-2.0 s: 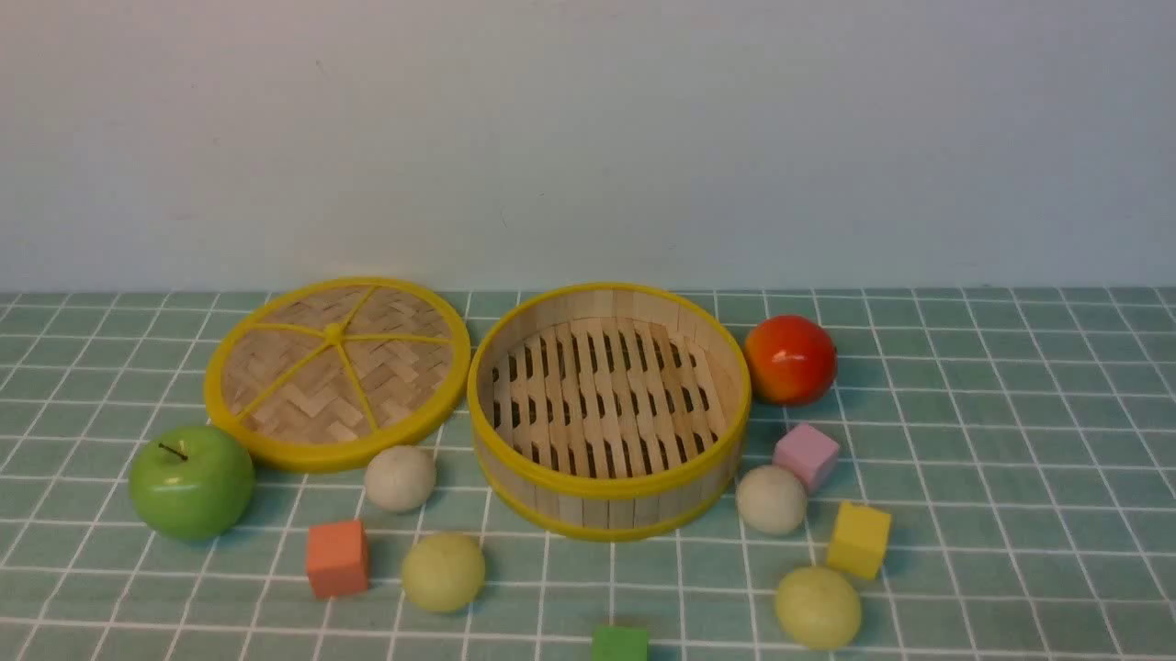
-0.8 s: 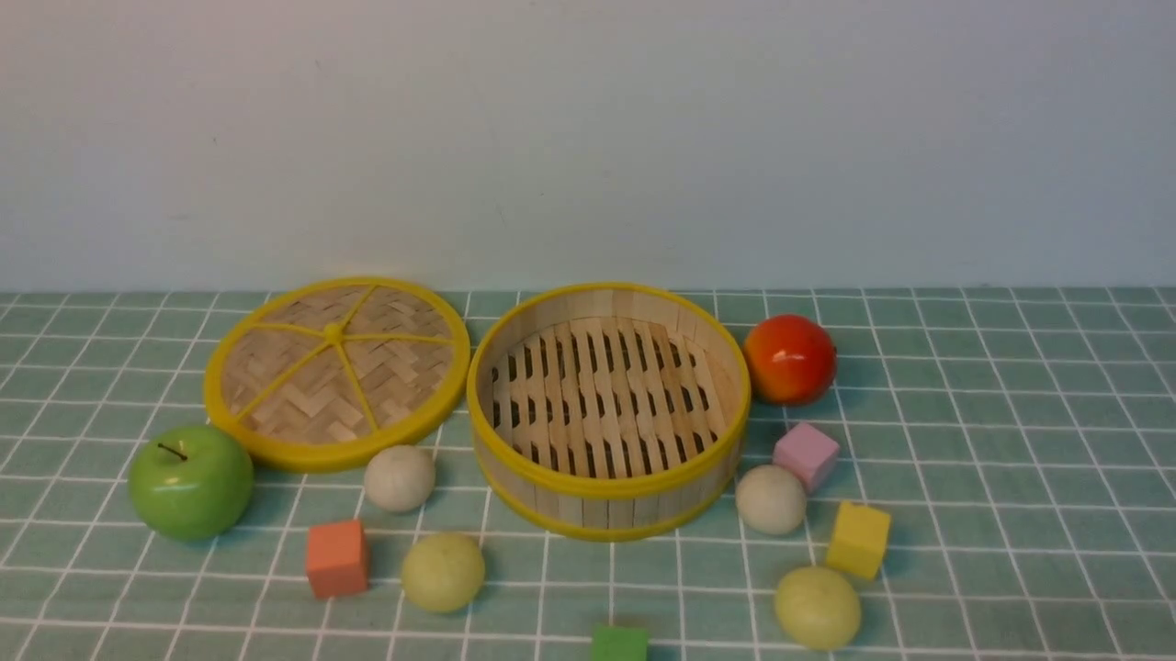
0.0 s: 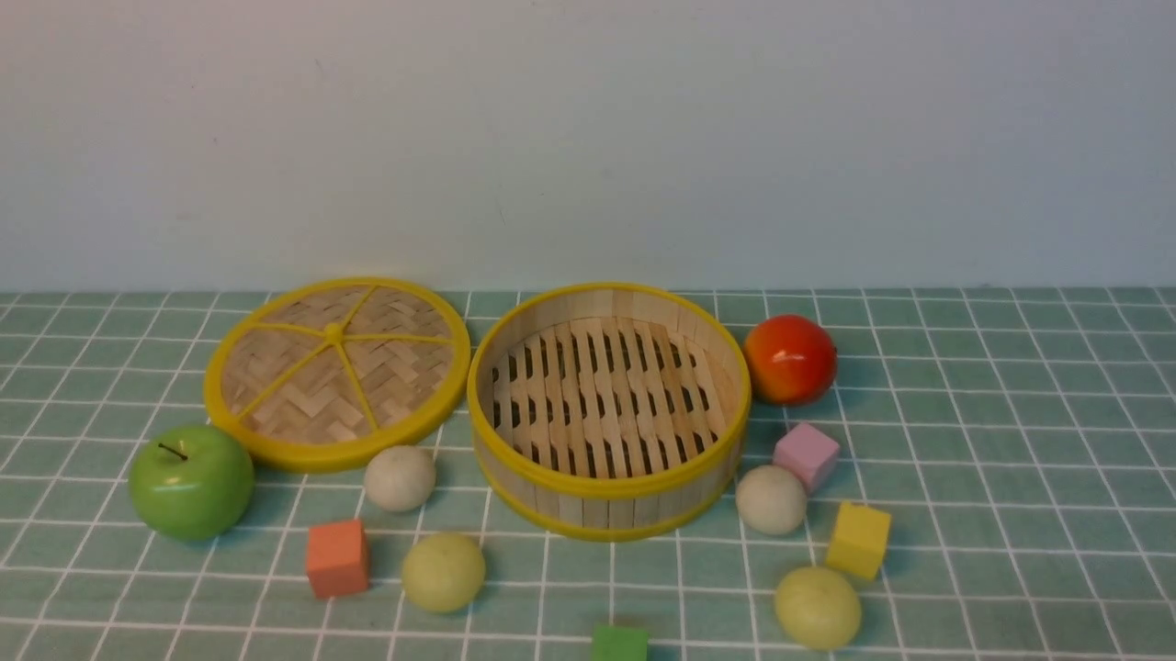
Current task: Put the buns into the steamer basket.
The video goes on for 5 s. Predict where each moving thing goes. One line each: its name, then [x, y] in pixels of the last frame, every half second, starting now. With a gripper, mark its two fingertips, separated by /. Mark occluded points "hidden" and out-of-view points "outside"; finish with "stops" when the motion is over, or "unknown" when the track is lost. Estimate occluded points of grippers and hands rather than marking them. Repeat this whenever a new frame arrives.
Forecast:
yellow bun: [443, 571] [443, 571] [443, 571] [443, 571] [443, 571] [443, 571] [443, 572] [443, 574] [443, 576] [471, 453] [541, 416]
robot's left gripper: outside outside outside outside outside [170, 481]/[213, 466] [401, 519]/[439, 525] [430, 546]/[466, 553] [441, 559]/[473, 566] [456, 483]/[456, 483] [556, 373]/[556, 373]

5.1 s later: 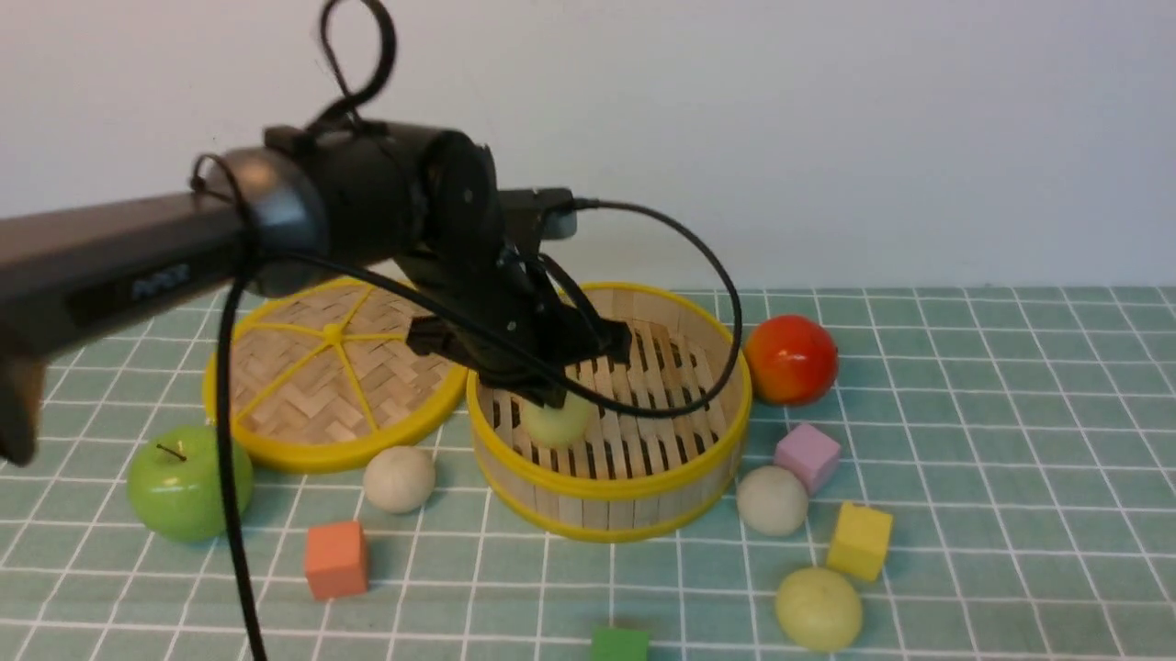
yellow bun: [557, 415] [567, 425] [571, 433] stops
white bun: [399, 477] [399, 477] [399, 477] [399, 477] [399, 478] [404, 455] [428, 316] [547, 331] [567, 352] stops
robot's left gripper: [560, 395]/[561, 395] [560, 395]/[589, 396] [435, 308]/[476, 314] [342, 413]/[379, 414] [376, 463]/[411, 464] [390, 475]/[407, 476] [398, 350]/[399, 350] [577, 311]/[578, 311] [518, 333]/[564, 332] [276, 160]/[328, 157] [30, 538]/[30, 538]

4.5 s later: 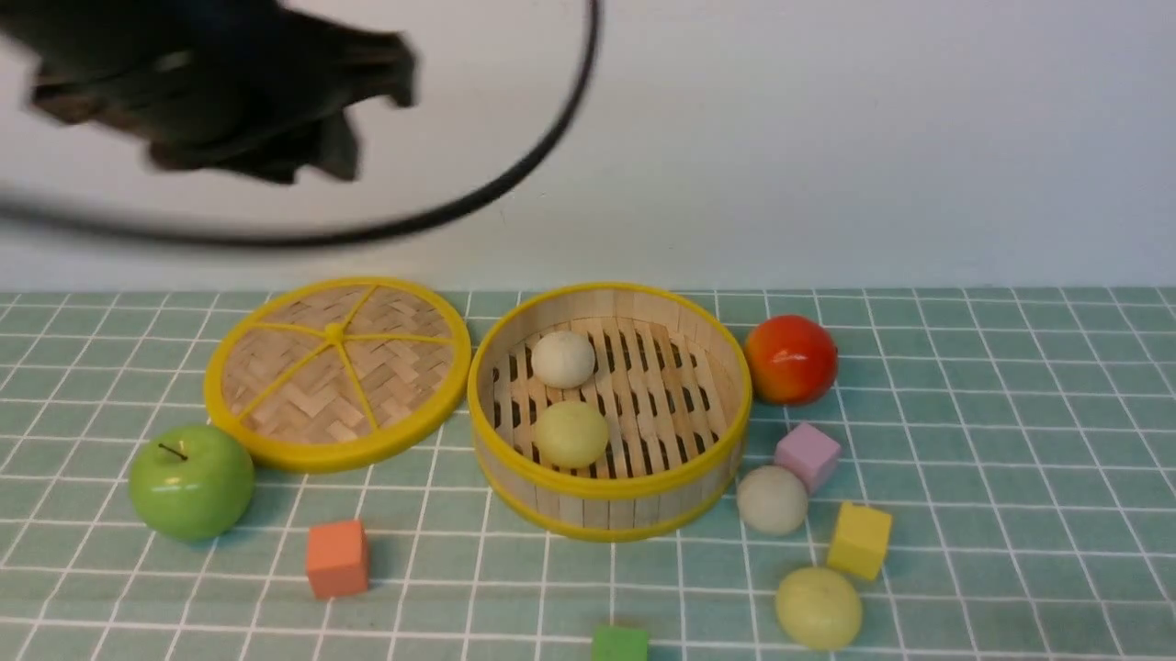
robot's left gripper: [276, 160]/[328, 157] [30, 538]/[30, 538] outside outside outside outside stops
robot's right gripper: outside outside outside outside outside outside outside outside outside [1082, 536]/[1124, 544] [803, 584]/[837, 573]

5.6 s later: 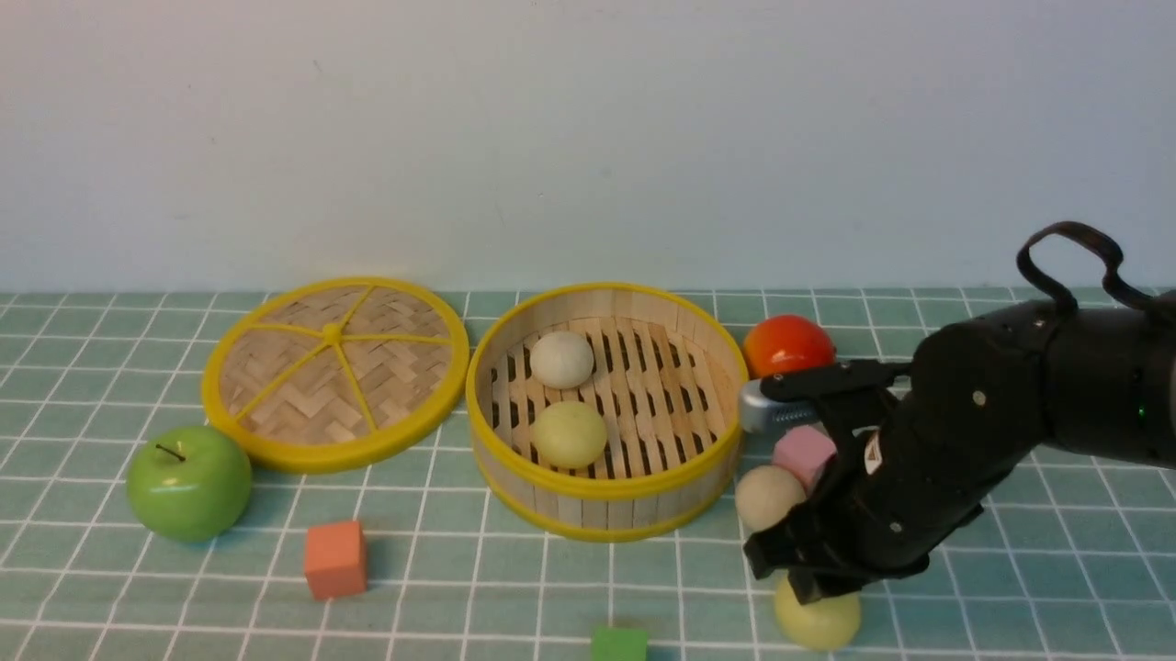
yellow bun: [818, 608] [816, 613] [756, 472] [667, 434] [655, 434] stops
robot's right gripper: [791, 594]/[825, 585] [796, 606]/[812, 601] [753, 445]/[756, 445] [657, 421]/[659, 421] [644, 424]/[673, 415] [759, 467]/[794, 450] [736, 472]/[767, 460] [746, 492]/[776, 479] [749, 478]/[779, 465] [746, 499]/[776, 486] [764, 499]/[767, 497]

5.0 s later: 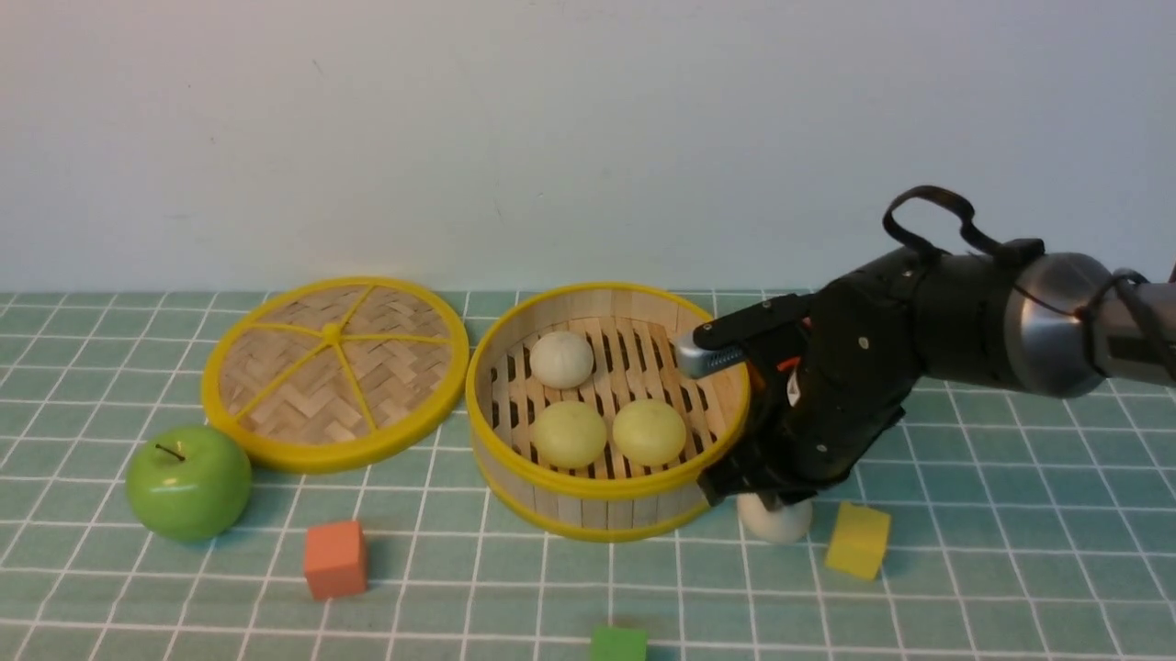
white bun: [774, 509] [764, 402] [686, 314] [651, 352] stops
robot's right gripper: [764, 499]/[767, 497] [784, 382]/[787, 381] [678, 299]/[681, 298] [642, 332]/[685, 320] [829, 367]/[878, 352] [929, 311]/[929, 311] [1015, 263]/[1017, 263] outside outside stops

